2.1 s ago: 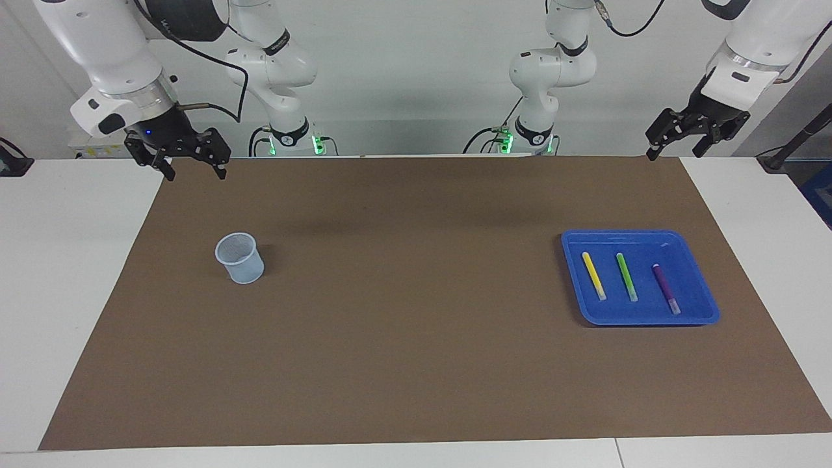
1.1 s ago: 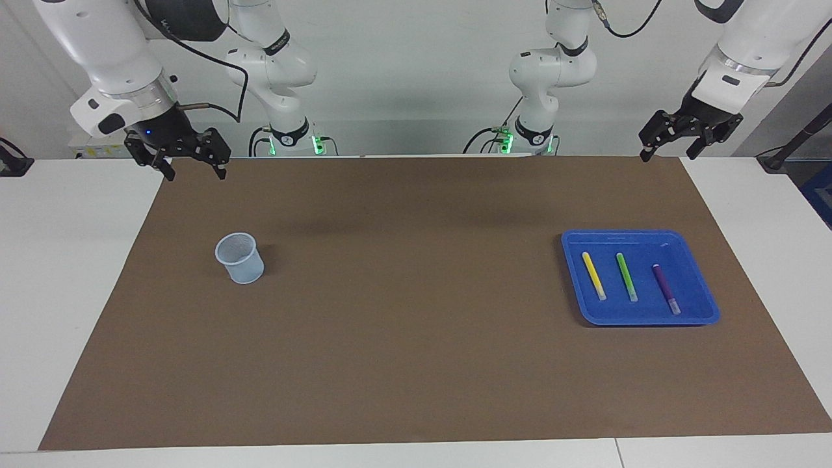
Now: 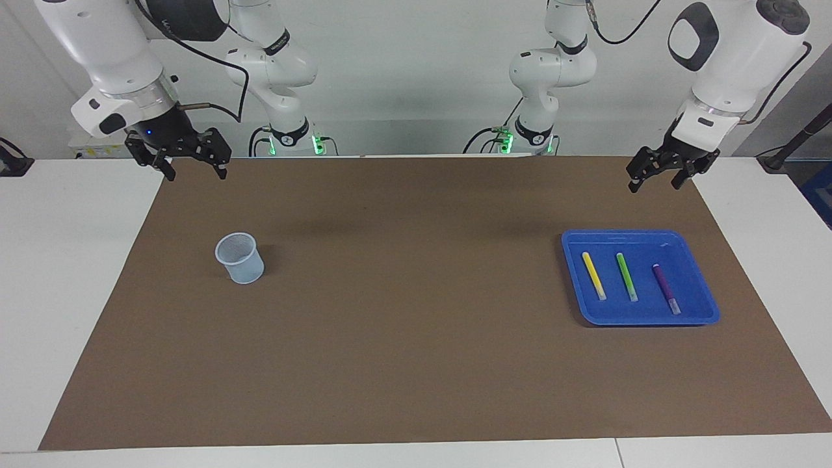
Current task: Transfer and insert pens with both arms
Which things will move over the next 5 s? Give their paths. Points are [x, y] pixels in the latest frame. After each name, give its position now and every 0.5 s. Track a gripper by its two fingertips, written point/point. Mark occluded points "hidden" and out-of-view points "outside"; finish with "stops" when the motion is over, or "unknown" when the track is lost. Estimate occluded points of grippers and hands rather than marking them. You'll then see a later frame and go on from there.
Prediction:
yellow pen: [593, 276] [593, 276] [593, 276] [593, 276] [593, 276] [594, 276] [602, 270] [564, 257] [500, 242] [463, 234] [451, 233]
robot's left gripper: [635, 190]/[674, 186] [624, 240]/[659, 236] [609, 266]/[642, 260] [584, 283]/[616, 276] [588, 285]/[608, 281] [594, 285]/[600, 284] [605, 280]/[610, 278] [579, 265]/[581, 260] [501, 247]/[501, 241] [459, 240]/[459, 234] [456, 241]/[456, 235]
robot's right gripper: [174, 177]/[222, 176] [176, 178]/[224, 176] [179, 180]/[227, 174] [208, 183]/[254, 173] [253, 188]/[295, 177] [283, 184]/[323, 172] [303, 196]/[340, 183] [355, 205]/[388, 192] [405, 224]/[435, 215] [417, 222]/[446, 213] [421, 226]/[447, 218]

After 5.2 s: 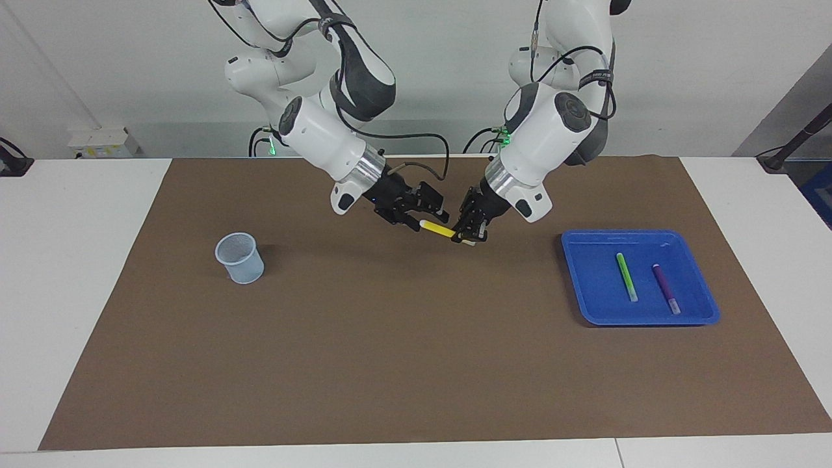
yellow pen: [447, 233] [445, 233] [443, 233] [424, 240] [358, 231] [291, 220] [249, 227] [236, 230] [233, 234] [238, 245] [241, 256]
robot's left gripper: [455, 241]/[455, 235] [453, 240]/[453, 234] [453, 240]/[453, 234] [468, 255]/[466, 224] [548, 278]/[531, 244] [608, 286]/[584, 254] [657, 282]/[650, 255] [672, 269]/[692, 252] [649, 271]/[682, 264] [632, 278]/[666, 276] [611, 281]/[645, 279]
robot's right gripper: [421, 228]/[447, 221] [432, 229]/[440, 226] [433, 229]/[440, 226] [414, 236]/[421, 234] [348, 231]/[357, 229] [277, 215]/[287, 213] [238, 225]/[248, 223] [225, 224]/[235, 222] [224, 229]/[233, 227] [228, 239]/[237, 237] [234, 252]/[243, 250]

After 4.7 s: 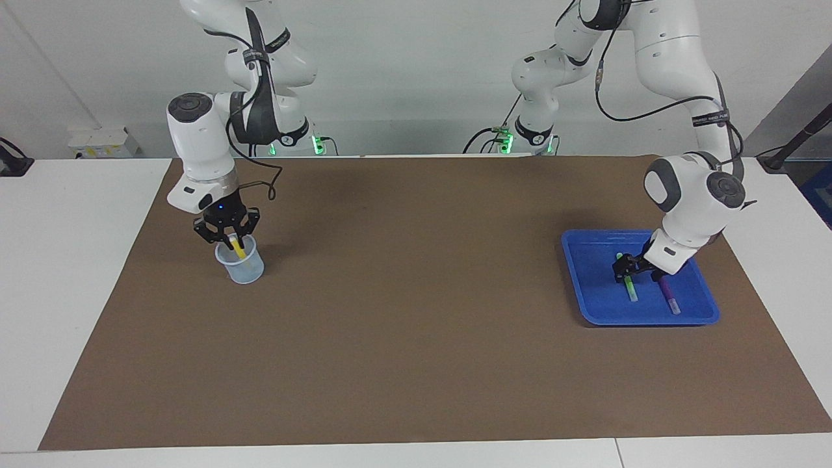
green pen: [627, 277] [627, 277] [627, 276] [617, 266] [571, 245] [515, 225] [466, 215] [435, 209] [422, 205] stops
robot's left gripper: [619, 281]/[652, 279] [614, 281]/[641, 280] [625, 279]/[631, 279] [622, 273]/[627, 271] [569, 249]/[573, 245] [514, 230]/[516, 224] [465, 225]/[466, 219] [431, 214]/[432, 208] [421, 210]/[421, 204] stops
robot's right gripper: [232, 249]/[241, 247] [228, 253]/[246, 249] [211, 246]/[251, 237] [210, 222]/[252, 214] [252, 213]/[289, 200] [309, 204]/[341, 185] [356, 197]/[388, 177] [379, 203]/[411, 184] [386, 207]/[414, 190] [390, 207]/[412, 194] [401, 203]/[409, 198]

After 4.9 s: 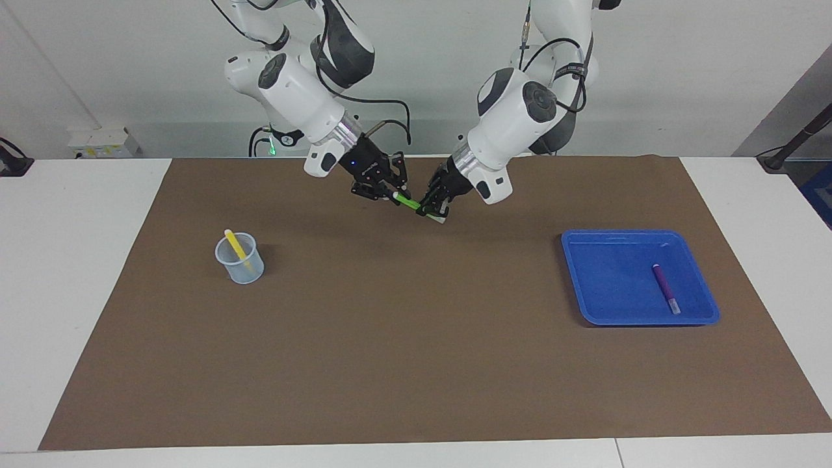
green pen: [419, 208] [418, 208] [403, 218] [367, 224] [294, 221] [250, 215] [225, 221] [228, 230] [234, 247] [238, 253] [238, 259]
robot's left gripper: [420, 213]/[421, 208] [420, 214]/[420, 208] [440, 232]/[440, 208] [561, 273]/[538, 239] [647, 282]/[611, 252] [664, 280]/[641, 252] [664, 267]/[682, 247] [672, 270]/[709, 264] [664, 285]/[698, 281] [657, 288]/[688, 284] [651, 290]/[673, 287]
robot's right gripper: [399, 204]/[409, 198] [402, 202]/[410, 198] [394, 209]/[401, 205] [356, 220]/[363, 217] [285, 211]/[293, 209] [240, 205]/[249, 203] [214, 208]/[223, 207] [220, 217]/[228, 215] [226, 239]/[234, 238] [231, 248]/[239, 247] [215, 246]/[254, 239]

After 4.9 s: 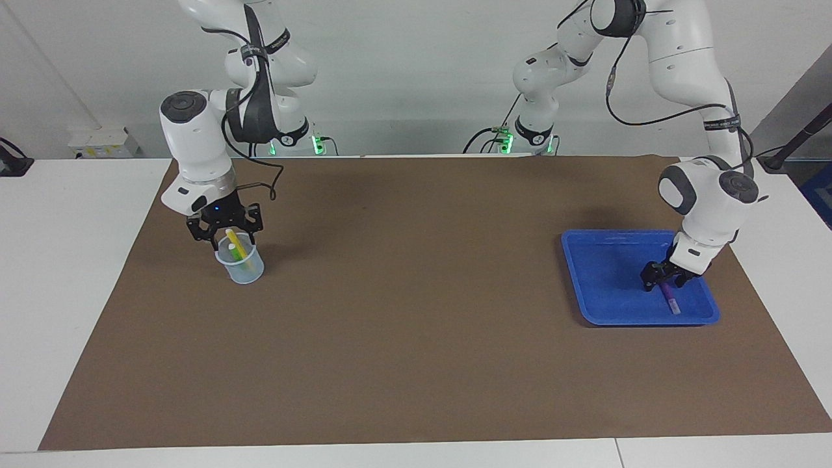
purple pen: [666, 289] [661, 289] [629, 262] [582, 232] [497, 219] [430, 211] [418, 206] [414, 201] stops
robot's left gripper: [649, 289]/[678, 285] [657, 290]/[662, 288] [652, 275]/[655, 272] [580, 234]/[582, 229] [481, 220]/[481, 215] [427, 215]/[426, 210] [416, 211]/[416, 205] [410, 206]/[410, 200] [407, 200]/[407, 194] stops
robot's right gripper: [219, 249]/[252, 243] [213, 229]/[255, 222] [245, 210]/[284, 199] [302, 206]/[336, 188] [354, 200]/[387, 181] [381, 199]/[414, 181] [389, 199]/[411, 187] [391, 199]/[409, 189] stops

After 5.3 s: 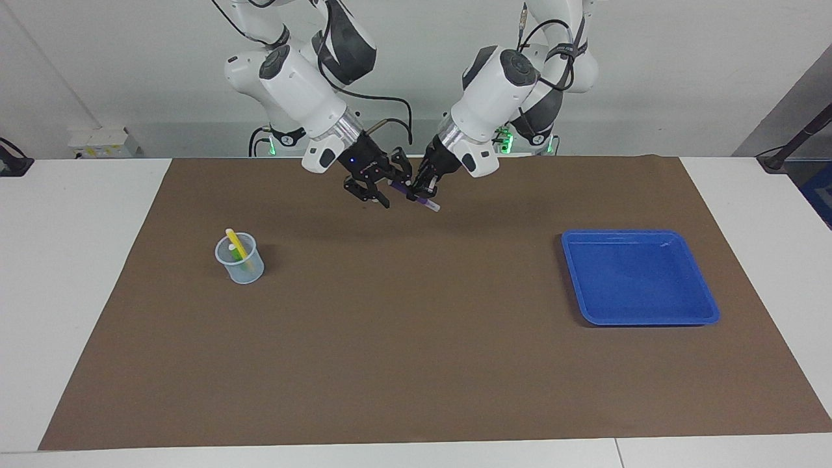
purple pen: [415, 195] [420, 199] [427, 202] [431, 202] [432, 202] [432, 200] [432, 200] [432, 200] [424, 197] [388, 200] [347, 204]
robot's left gripper: [410, 199]/[411, 193] [412, 199]/[413, 194] [427, 207]/[428, 201] [428, 206]/[429, 201] [428, 205]/[429, 200] [429, 204]/[429, 199] [429, 203]/[430, 198] [429, 203]/[430, 198] [429, 205]/[432, 188] [505, 234]/[497, 205] [609, 236]/[602, 211]
robot's right gripper: [390, 205]/[412, 194] [388, 206]/[413, 192] [388, 204]/[412, 190] [390, 202]/[414, 188] [394, 200]/[418, 186] [402, 196]/[418, 187] [414, 190]/[421, 185] [414, 190]/[421, 185] [409, 185]/[416, 181] [382, 192]/[389, 189] [318, 189]/[326, 187]

